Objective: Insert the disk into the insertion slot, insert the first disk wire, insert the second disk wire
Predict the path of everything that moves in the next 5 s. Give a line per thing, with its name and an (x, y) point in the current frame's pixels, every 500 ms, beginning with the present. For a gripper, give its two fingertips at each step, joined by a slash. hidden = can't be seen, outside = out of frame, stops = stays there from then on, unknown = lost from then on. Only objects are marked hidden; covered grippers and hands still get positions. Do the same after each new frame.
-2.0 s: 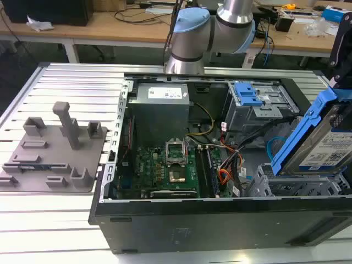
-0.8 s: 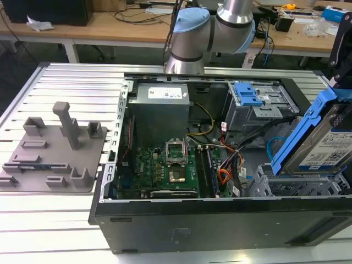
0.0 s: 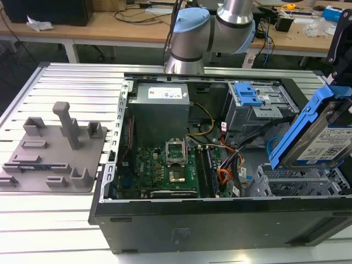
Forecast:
hard disk in blue caddy: (326, 132) (325, 132) (325, 131) (325, 131) (323, 132) (321, 135) (319, 137) (317, 139) (316, 141) (314, 144) (309, 151)
gripper: (325, 108)/(336, 124) (324, 108)/(335, 124) (323, 107)/(334, 123) (323, 107)/(334, 123) (321, 110)/(332, 125) (318, 114)/(328, 129) (316, 116)/(325, 132) (315, 118)/(324, 133) (313, 120)/(323, 136) (311, 124)/(320, 139) (308, 128)/(317, 143)

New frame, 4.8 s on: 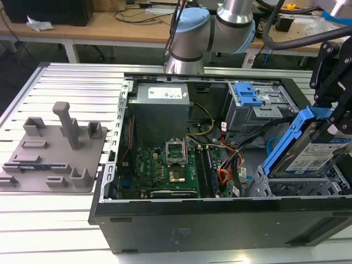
hard disk in blue caddy: (312, 146) (304, 158) (296, 169) (288, 181) (285, 185) stops
gripper: (309, 126)/(318, 141) (306, 131)/(315, 146) (302, 137)/(311, 151) (300, 141)/(307, 156) (297, 134)/(312, 163) (297, 134)/(312, 163) (297, 134)/(312, 163) (297, 134)/(312, 163) (297, 136)/(314, 165) (306, 141)/(324, 169) (311, 145)/(330, 172)

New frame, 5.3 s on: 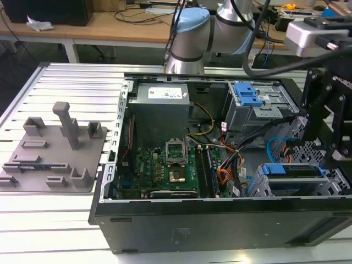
gripper: (308, 140)/(327, 165) (298, 125)/(315, 146) (299, 124)/(317, 143) (301, 127)/(320, 143) (301, 131)/(319, 147) (300, 124)/(316, 137) (298, 125)/(314, 139) (297, 129)/(312, 142) (299, 133)/(310, 143) (298, 134)/(307, 142) (296, 134)/(305, 141)

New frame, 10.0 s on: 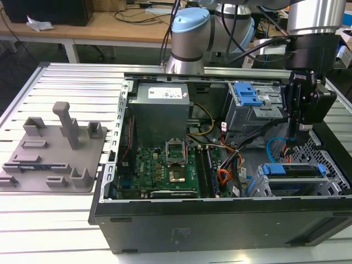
gripper: (296, 138)/(302, 142) (296, 138)/(300, 141) (297, 139)/(299, 140) (296, 139)/(298, 140) (302, 140)/(304, 142) (303, 142)/(305, 144) (301, 141)/(303, 143) (302, 143)/(304, 144) (303, 144)/(305, 146) (301, 142)/(303, 144) (299, 140)/(300, 142)

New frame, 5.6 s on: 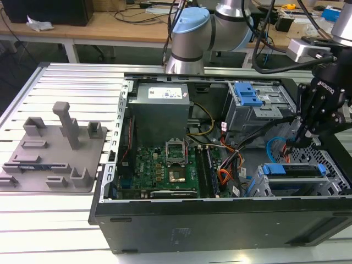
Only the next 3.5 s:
red and orange disk wire with black connector: (291, 148) (295, 152) (299, 155) (300, 157) stops
gripper: (302, 142)/(304, 144) (306, 148)/(308, 151) (310, 154)/(312, 157) (310, 155)/(312, 158) (310, 158)/(312, 160) stops

